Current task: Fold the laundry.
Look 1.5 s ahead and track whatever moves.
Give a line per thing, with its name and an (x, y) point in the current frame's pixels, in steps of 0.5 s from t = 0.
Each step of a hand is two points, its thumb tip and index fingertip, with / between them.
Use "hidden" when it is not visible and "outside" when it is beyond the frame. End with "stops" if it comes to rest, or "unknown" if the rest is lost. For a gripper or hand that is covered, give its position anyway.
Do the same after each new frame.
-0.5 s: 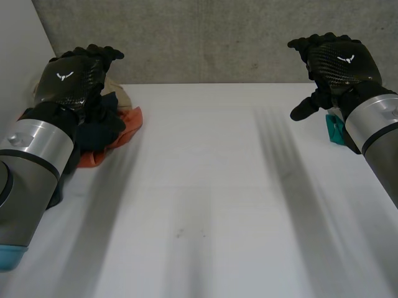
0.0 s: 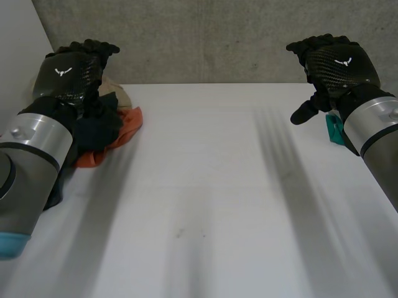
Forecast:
dark navy garment: (73, 145) (64, 146) (82, 153) (86, 155)
left robot hand: (119, 124)/(119, 50) (61, 129)/(54, 101) (148, 114)/(157, 77) (144, 124)/(155, 96)
right robot hand: (293, 122)/(287, 48) (291, 132)/(281, 63) (308, 117)/(299, 46) (308, 131)/(295, 66)

